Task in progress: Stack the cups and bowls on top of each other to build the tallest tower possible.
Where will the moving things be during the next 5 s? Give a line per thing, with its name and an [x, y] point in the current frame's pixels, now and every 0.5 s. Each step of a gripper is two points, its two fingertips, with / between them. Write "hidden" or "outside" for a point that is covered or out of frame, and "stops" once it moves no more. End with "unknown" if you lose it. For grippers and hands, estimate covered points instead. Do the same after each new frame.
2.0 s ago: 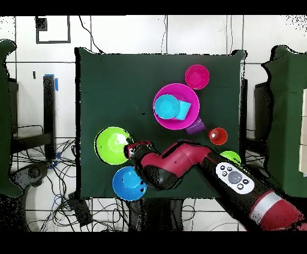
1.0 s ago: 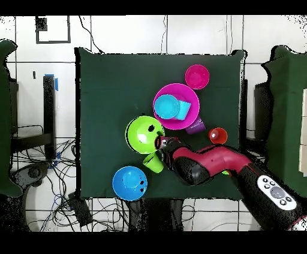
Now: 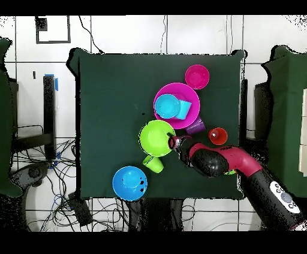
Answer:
large green bowl: [158, 139] [160, 141] [162, 141] [163, 138] [164, 131] [166, 125] [166, 117] [166, 114] [168, 110] [166, 109] [159, 106]
light blue cup: [181, 109] [181, 109] [181, 109] [181, 109] [181, 109] [181, 109] [181, 109] [181, 109] [181, 109] [180, 110] [176, 115]
gripper: [170, 133]/[170, 133] [174, 137]/[174, 137] [177, 137]/[177, 137] [176, 131]/[176, 131] [178, 127]/[178, 127] [179, 121]/[179, 121] [179, 113]/[179, 113] [175, 112]/[183, 114] [176, 111]/[184, 113] [173, 112]/[182, 112] [155, 116]/[165, 117]

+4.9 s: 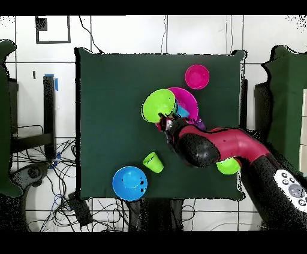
large magenta bowl: [175, 110] [168, 115] [163, 119] stops
light blue cup: [178, 114] [167, 121] [160, 125] stops
gripper: [163, 113]/[173, 114] [149, 118]/[159, 118] [149, 121]/[159, 122] [156, 120]/[166, 121] [169, 121]/[178, 123] [185, 124]/[192, 127] [181, 122]/[188, 124] [176, 116]/[183, 117] [176, 116]/[183, 116] [176, 116]/[184, 117] [178, 104]/[185, 104]

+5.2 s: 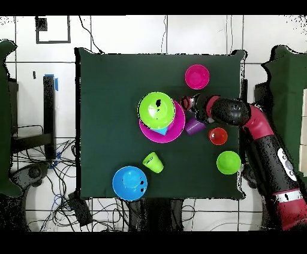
gripper: [177, 99]/[184, 98] [176, 92]/[184, 91] [187, 86]/[195, 83] [191, 81]/[199, 76] [190, 74]/[198, 70] [185, 76]/[193, 72] [182, 75]/[190, 70] [176, 78]/[183, 73] [167, 89]/[174, 84] [166, 98]/[173, 93] [168, 98]/[175, 94]

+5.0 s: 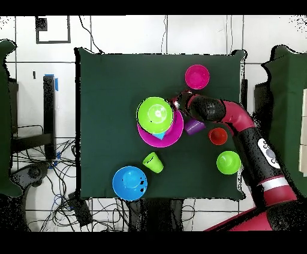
small pink bowl: [197, 77] [197, 77] [197, 77] [197, 77] [197, 77] [197, 77] [200, 79] [202, 82] [201, 82] [200, 79] [200, 77]
gripper: [168, 98]/[174, 94] [175, 101]/[182, 96] [185, 102]/[192, 97] [194, 98]/[201, 93] [201, 85]/[209, 80] [201, 78]/[209, 74] [198, 83]/[205, 78] [196, 85]/[203, 81] [196, 85]/[203, 81] [198, 85]/[205, 80] [204, 81]/[211, 76]

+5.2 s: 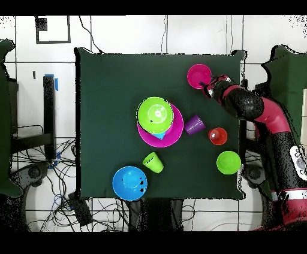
gripper: [202, 82]/[210, 76] [200, 83]/[208, 77] [198, 84]/[205, 79] [196, 85]/[203, 79] [197, 84]/[203, 79] [194, 87]/[201, 81] [193, 77]/[200, 70] [192, 77]/[200, 71] [190, 79]/[197, 73] [188, 81]/[195, 74] [185, 83]/[192, 77]

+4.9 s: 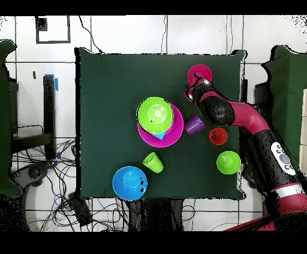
small pink bowl: [200, 76] [200, 76] [200, 76] [195, 77] [191, 81] [190, 81] [194, 78] [199, 73] stops
gripper: [186, 82]/[193, 75] [185, 84]/[191, 78] [183, 86]/[189, 79] [179, 90]/[186, 84] [177, 93]/[183, 87] [180, 89]/[187, 83] [188, 79]/[195, 72] [189, 78]/[197, 71] stops

